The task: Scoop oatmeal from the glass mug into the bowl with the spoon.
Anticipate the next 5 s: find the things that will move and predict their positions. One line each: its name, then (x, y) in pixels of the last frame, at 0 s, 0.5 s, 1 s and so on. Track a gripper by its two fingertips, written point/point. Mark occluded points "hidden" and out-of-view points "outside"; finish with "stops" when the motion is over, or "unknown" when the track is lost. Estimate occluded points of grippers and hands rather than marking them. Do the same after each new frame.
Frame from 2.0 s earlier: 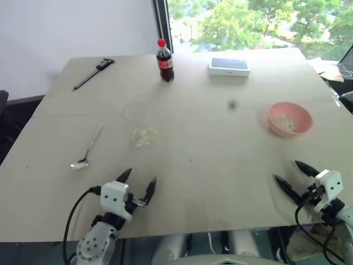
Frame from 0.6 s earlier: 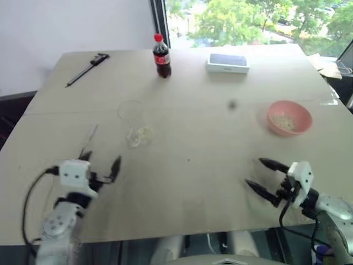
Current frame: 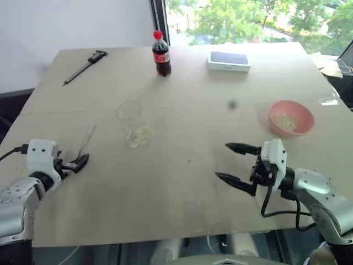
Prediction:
metal spoon: (81, 151) (82, 151) (71, 145) (62, 51) (178, 93) (186, 100) (192, 106) (199, 106) (211, 102) (221, 97) (220, 98)
left gripper: (62, 151)/(89, 154) (84, 151)/(88, 152) (71, 147)/(74, 147) (61, 54)/(66, 57) (174, 98)/(178, 100) (179, 102)/(185, 107) (181, 104)/(189, 113) (163, 108)/(174, 116) (132, 124)/(145, 128) (110, 134)/(125, 137) (115, 133)/(129, 136)
right gripper: (215, 173)/(225, 145) (215, 176)/(224, 145) (215, 173)/(223, 142) (220, 100)/(233, 84) (201, 72)/(212, 70) (200, 74)/(208, 73) (199, 76)/(204, 76) (206, 75)/(209, 75) (219, 74)/(222, 73) (231, 71)/(233, 71) (229, 72)/(232, 72)

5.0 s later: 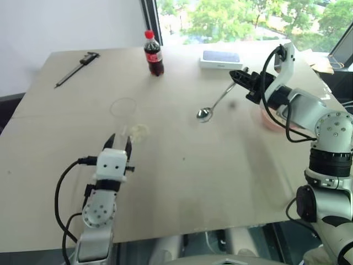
metal spoon: (220, 98) (219, 99) (219, 100) (220, 101) (218, 87) (217, 71) (218, 55) (210, 73) (206, 87) (205, 94) (205, 102)
clear glass mug: (130, 121) (127, 121) (127, 126) (128, 131) (152, 122) (183, 111) (192, 104) (195, 95) (198, 94) (199, 96) (199, 100)
left gripper: (115, 133)/(129, 136) (100, 127)/(116, 130) (102, 125)/(112, 126) (103, 123)/(108, 123) (134, 108)/(138, 110) (173, 90)/(176, 93) (183, 82)/(185, 85) (184, 71)/(187, 74) (188, 71)/(191, 75) (189, 73)/(192, 76) (190, 77)/(193, 80)
right gripper: (229, 72)/(232, 72) (228, 73)/(231, 73) (228, 75)/(231, 74) (228, 76)/(231, 76) (226, 61)/(229, 60) (223, 42)/(227, 41) (225, 21)/(229, 21) (209, 47)/(212, 44) (201, 70)/(204, 66) (201, 76)/(204, 73) (204, 82)/(207, 80)

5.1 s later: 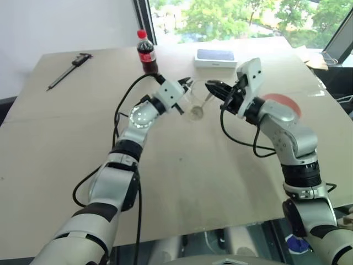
metal spoon: (205, 103) (208, 101) (220, 93) (232, 87) (242, 81) (246, 81) (254, 79) (267, 81) (290, 91) (301, 97) (294, 94)
clear glass mug: (199, 100) (200, 102) (207, 101) (210, 102) (211, 102) (212, 103) (212, 103) (210, 103) (206, 100) (201, 94) (200, 92)
left gripper: (190, 77)/(193, 81) (193, 80)/(195, 82) (197, 79)/(199, 82) (198, 82)/(200, 85) (199, 82)/(201, 85) (199, 84)/(202, 86) (199, 84)/(202, 86) (198, 83)/(200, 86) (193, 80)/(196, 82) (185, 73)/(189, 76) (184, 73)/(187, 75)
right gripper: (205, 83)/(207, 81) (214, 83)/(217, 81) (232, 74)/(235, 73) (251, 68)/(254, 67) (265, 65)/(267, 63) (269, 70)/(271, 67) (277, 69)/(279, 66) (291, 73)/(293, 70) (315, 84)/(317, 81) (325, 85)/(327, 83) (308, 75)/(311, 72)

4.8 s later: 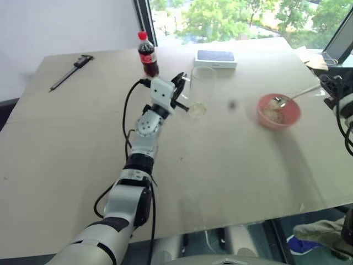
metal spoon: (298, 96) (288, 92) (283, 76) (237, 70) (216, 100) (212, 106) (211, 110) (217, 116) (215, 116) stops
clear glass mug: (200, 92) (201, 93) (202, 97) (199, 105) (203, 108) (205, 110) (205, 113) (208, 116) (206, 117) stops
left gripper: (183, 72)/(187, 75) (184, 74)/(188, 76) (185, 79)/(188, 81) (184, 87)/(187, 89) (189, 89)/(192, 91) (192, 90)/(195, 92) (192, 94)/(195, 96) (186, 94)/(200, 106) (181, 98)/(197, 112) (176, 103)/(193, 118) (157, 125)/(177, 137)
right gripper: (319, 77)/(322, 75) (291, 72)/(295, 68) (306, 62)/(309, 59) (256, 48)/(260, 46) (231, 62)/(239, 60) (235, 58)/(243, 56) (238, 56)/(247, 55) (239, 57)/(247, 55) (239, 58)/(247, 57) (245, 62)/(253, 60) (258, 100)/(271, 98)

